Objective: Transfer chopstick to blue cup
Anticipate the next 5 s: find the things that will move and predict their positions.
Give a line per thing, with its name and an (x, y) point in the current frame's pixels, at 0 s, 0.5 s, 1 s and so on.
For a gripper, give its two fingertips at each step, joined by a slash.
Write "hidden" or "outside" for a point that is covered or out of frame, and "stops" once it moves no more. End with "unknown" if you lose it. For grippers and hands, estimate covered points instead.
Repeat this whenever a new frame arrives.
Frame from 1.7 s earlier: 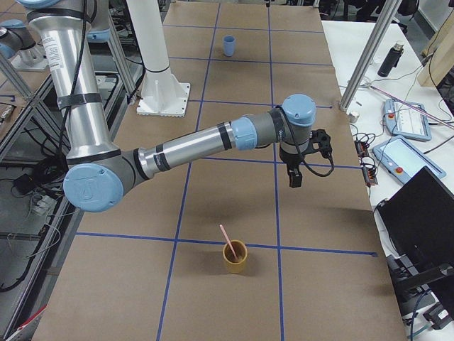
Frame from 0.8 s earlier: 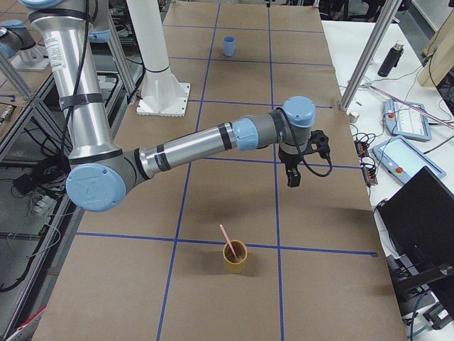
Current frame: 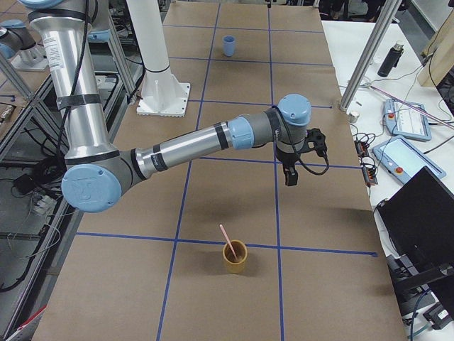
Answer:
blue cup: (228, 45) (228, 45) (228, 45) (228, 45) (228, 45) (228, 46) (228, 47) (228, 48) (234, 49) (247, 62) (263, 78)
robot's left gripper: (274, 5)/(269, 11) (272, 5)/(267, 11) (261, 15)/(259, 19) (243, 23)/(242, 28) (234, 29)/(233, 36) (232, 34)/(231, 40) (230, 38)/(229, 44) (229, 44)/(229, 45) (232, 46)/(232, 47) (249, 56)/(249, 56) (262, 72)/(262, 73)
robot's right gripper: (282, 162)/(289, 184) (281, 162)/(287, 184) (279, 159)/(285, 181) (276, 155)/(282, 176) stops

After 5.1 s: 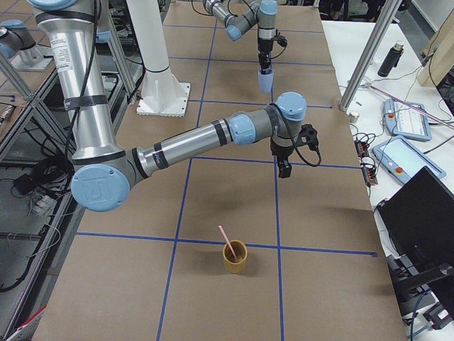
blue cup: (265, 81) (268, 89) (269, 93) stops
robot's left gripper: (263, 76)/(263, 76) (265, 86)/(265, 87) (268, 88)/(268, 89) (266, 91)/(266, 91) (265, 86)/(267, 91) (264, 66)/(266, 75) (260, 50)/(260, 58) stops
robot's right gripper: (275, 156)/(282, 177) (276, 155)/(282, 175) (276, 154)/(283, 174) (277, 154)/(283, 175) (279, 153)/(286, 173) (282, 158)/(288, 179) (250, 197)/(252, 222) (228, 218)/(225, 244) (233, 218)/(223, 242) (236, 216)/(224, 238) (234, 221)/(221, 241)

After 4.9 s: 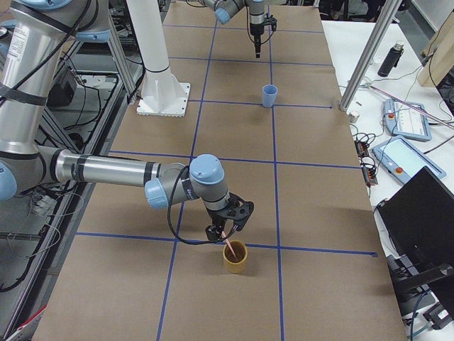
pink chopstick: (231, 244) (231, 244) (232, 243) (234, 242) (235, 240) (232, 234) (228, 227) (233, 220) (240, 199) (250, 155) (260, 111)
yellow cup: (235, 256) (237, 255) (239, 253) stops
robot's right gripper: (234, 220)/(221, 241) (229, 229)/(224, 238) (227, 232)/(224, 235) (227, 231)/(225, 234) (226, 226)/(225, 229) (224, 221)/(223, 223) (217, 212)/(216, 215) (218, 210)/(216, 213) (234, 186)/(233, 188) (263, 136)/(262, 138) (263, 84)/(262, 85)

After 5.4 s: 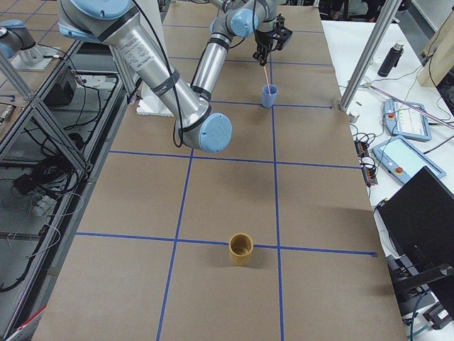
pink chopstick: (267, 80) (269, 78) (271, 77) (271, 79) (267, 84) (264, 88) stops
robot's left gripper: (265, 48)/(264, 56) (265, 48)/(265, 55) (265, 48)/(265, 56) (265, 48)/(265, 56) (266, 49)/(265, 56) (267, 47)/(267, 55) (268, 41)/(268, 48) (268, 30)/(267, 37) (271, 23)/(268, 29) (274, 12)/(270, 19) (275, 12)/(271, 19)
robot's right gripper: (264, 66)/(262, 67) (266, 55)/(265, 57) (270, 59)/(269, 60) (272, 67)/(271, 69) (275, 65)/(268, 74) (280, 87)/(271, 101) (279, 131)/(275, 150) (269, 169)/(272, 190) (267, 172)/(271, 193) (269, 172)/(274, 193) (272, 169)/(277, 191)

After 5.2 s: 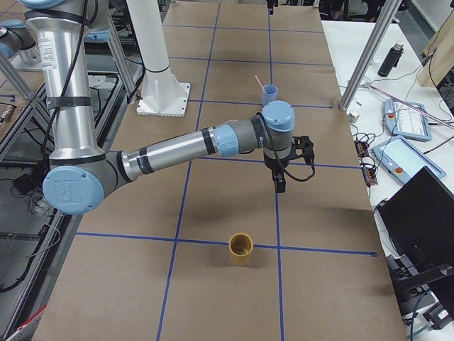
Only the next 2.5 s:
robot's right gripper: (274, 169)/(279, 191) (278, 170)/(283, 193) (284, 168)/(290, 191) (287, 166)/(293, 189) stops

